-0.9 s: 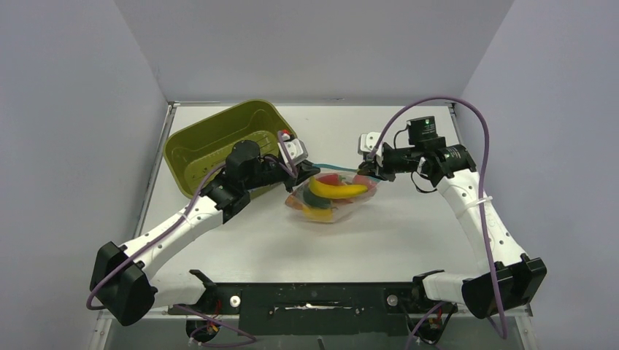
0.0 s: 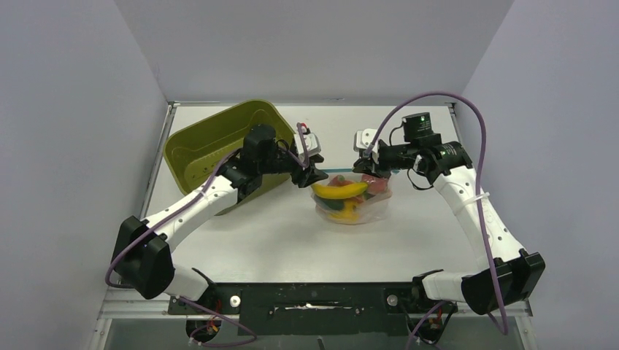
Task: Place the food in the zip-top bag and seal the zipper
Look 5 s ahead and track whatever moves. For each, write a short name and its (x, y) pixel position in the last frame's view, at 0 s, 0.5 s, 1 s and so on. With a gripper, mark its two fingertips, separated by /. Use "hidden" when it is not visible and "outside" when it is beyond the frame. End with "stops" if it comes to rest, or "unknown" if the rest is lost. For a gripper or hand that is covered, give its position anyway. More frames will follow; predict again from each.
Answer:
clear zip-top bag of toy food: (351, 196) (346, 195) (341, 194) (332, 194) (326, 194) (325, 194) (324, 194) (324, 194) (323, 195) (326, 194) (324, 200)
robot's left gripper: (324, 161)/(328, 174) (331, 170)/(331, 170) (317, 166)/(317, 166) (307, 164)/(307, 164) (310, 168)/(310, 168) (310, 168)/(310, 168) (310, 168)/(310, 168) (310, 168)/(310, 168) (306, 168)/(306, 168) (308, 168)/(308, 168) (298, 136)/(303, 145)
robot's right gripper: (353, 168)/(353, 167) (359, 166)/(359, 165) (380, 167)/(380, 167) (384, 166)/(386, 163) (365, 170)/(366, 158) (353, 174)/(354, 165) (353, 177)/(354, 171) (357, 174)/(357, 173) (368, 176)/(368, 176) (372, 175)/(372, 175) (366, 186)/(367, 186)

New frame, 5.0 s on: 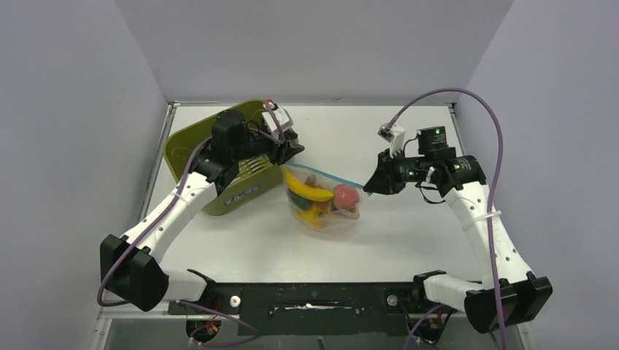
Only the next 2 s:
clear zip-top bag of toy food: (324, 200) (347, 190) (371, 190) stops
robot's left gripper: (298, 137)/(303, 145) (289, 123)/(299, 134) (274, 122)/(290, 131) (262, 120)/(284, 125) (249, 116)/(272, 119)
robot's right gripper: (366, 187)/(366, 186) (396, 174)/(397, 174) (412, 165)/(427, 167) (402, 134)/(430, 137) (408, 136)/(437, 138)

